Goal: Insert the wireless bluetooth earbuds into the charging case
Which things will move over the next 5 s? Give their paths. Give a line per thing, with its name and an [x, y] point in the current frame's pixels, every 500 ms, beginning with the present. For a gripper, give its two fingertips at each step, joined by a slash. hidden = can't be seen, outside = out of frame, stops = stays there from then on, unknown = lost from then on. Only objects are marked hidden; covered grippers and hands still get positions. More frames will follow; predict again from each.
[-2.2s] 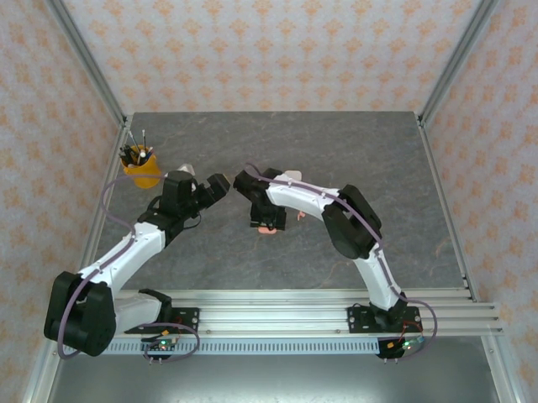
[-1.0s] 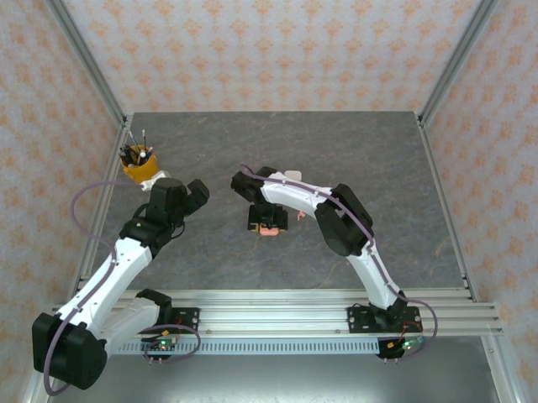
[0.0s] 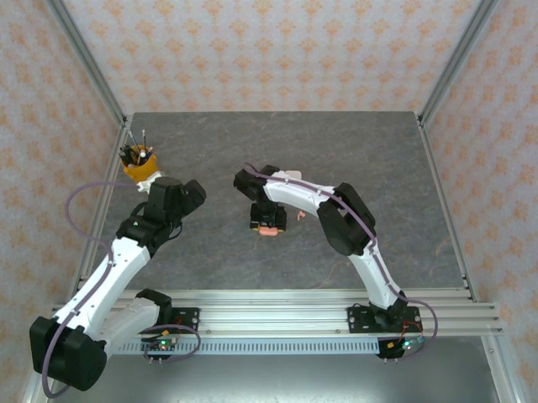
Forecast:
pink earbud charging case: [268, 229] [268, 229] [268, 229] [268, 229] [266, 223] [265, 210] [264, 201] [264, 200] [261, 194] stops
robot's left gripper: [170, 207]/[195, 189] [174, 209]/[199, 191] [177, 210]/[202, 193] [181, 210]/[206, 193] [193, 214]/[217, 200] [211, 214]/[232, 203] [225, 211]/[243, 203] [238, 211]/[253, 204] [242, 206]/[255, 200] [249, 199]/[260, 193] [255, 191]/[262, 187]
robot's right gripper: [262, 229]/[278, 230] [260, 228]/[279, 231] [259, 228]/[280, 231] [261, 228]/[277, 231] [260, 219]/[275, 223] [259, 207]/[273, 212] [259, 198]/[272, 205] [259, 195]/[271, 204] [257, 189]/[268, 200] [254, 184]/[265, 195] [253, 184]/[263, 195]

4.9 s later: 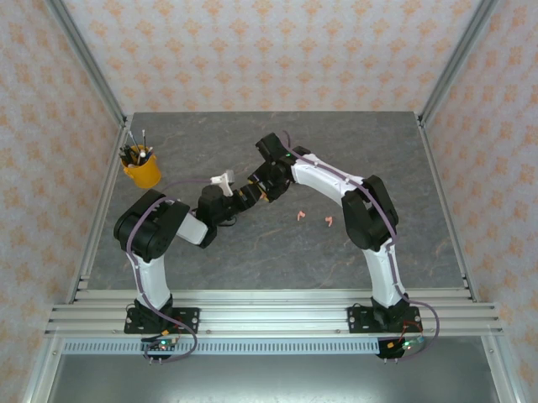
pink earbud charging case: [260, 191] [259, 191] [261, 191] [261, 192] [261, 193] [262, 198] [265, 209] [272, 229] [276, 239] stops
robot's left gripper: [253, 192]/[261, 188] [256, 191]/[261, 188] [253, 186]/[259, 182] [220, 178]/[236, 167] [210, 186]/[228, 173] [208, 186]/[226, 172] [204, 186]/[222, 173] [202, 190]/[221, 177] [203, 190]/[223, 177] stops
robot's right gripper: [254, 185]/[264, 196] [254, 184]/[262, 194] [264, 179]/[277, 192] [259, 177]/[277, 183] [250, 191]/[270, 191] [253, 196]/[269, 193] [257, 201]/[268, 198] [270, 235]/[281, 232] [264, 237]/[284, 232] [265, 224]/[286, 222] [267, 238]/[287, 238]

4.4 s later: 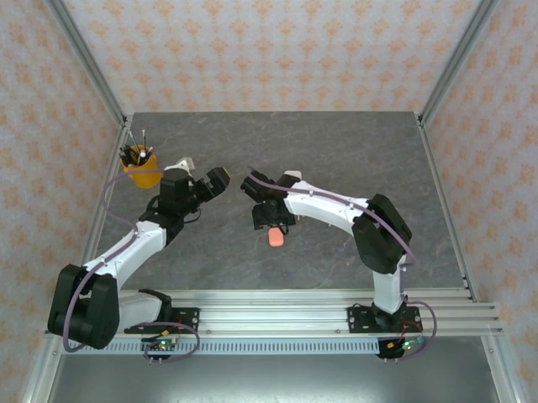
pink earbud charging case: [276, 238] [274, 237] [272, 237] [270, 237] [267, 239] [262, 244] stops
robot's right gripper: [263, 223]/[283, 220] [270, 237]/[290, 237] [246, 239]/[265, 240] [255, 227]/[277, 221] [257, 234]/[277, 227] [250, 246]/[271, 242] [253, 231]/[277, 232] [248, 239]/[272, 239] [250, 244]/[272, 244] stops

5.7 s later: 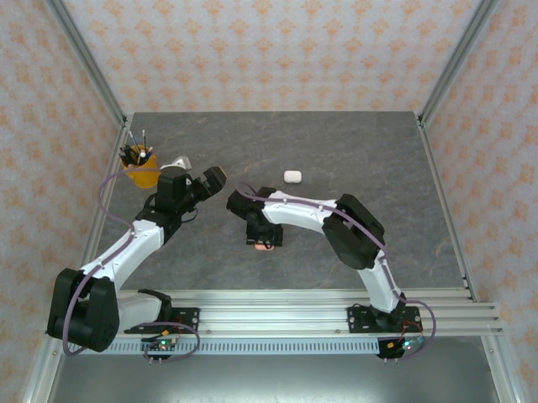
pink earbud charging case: [264, 243] [267, 240] [270, 236] stops
robot's right gripper: [259, 242]/[275, 243] [267, 237]/[282, 240] [268, 232]/[283, 236] [268, 228]/[282, 233] [258, 229]/[280, 234] [262, 237]/[284, 238] [261, 237]/[282, 238] [261, 238]/[281, 238] [263, 237]/[280, 237] [264, 238]/[283, 236] [265, 237]/[285, 234]

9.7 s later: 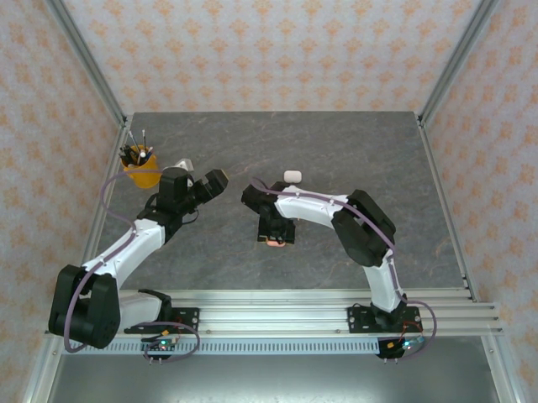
pink earbud charging case: [276, 240] [275, 224] [274, 209] [273, 212] [272, 225] [268, 215] [264, 202] [262, 198] [261, 196] stops
robot's left gripper: [202, 190]/[223, 177] [202, 196]/[223, 183] [209, 209]/[229, 197] [210, 211]/[230, 199] [208, 208]/[229, 197] [210, 215]/[229, 204] [223, 214]/[241, 207] [237, 209]/[253, 204] [247, 198]/[260, 194] [254, 195]/[264, 191] [261, 189]/[266, 187]
robot's right gripper: [269, 240]/[286, 241] [272, 226]/[288, 229] [272, 202]/[286, 209] [268, 208]/[282, 215] [266, 222]/[280, 228] [262, 213]/[276, 220] [259, 196]/[271, 206] [253, 189]/[263, 200] [254, 188]/[264, 199] [254, 186]/[264, 198] [256, 183]/[266, 195]

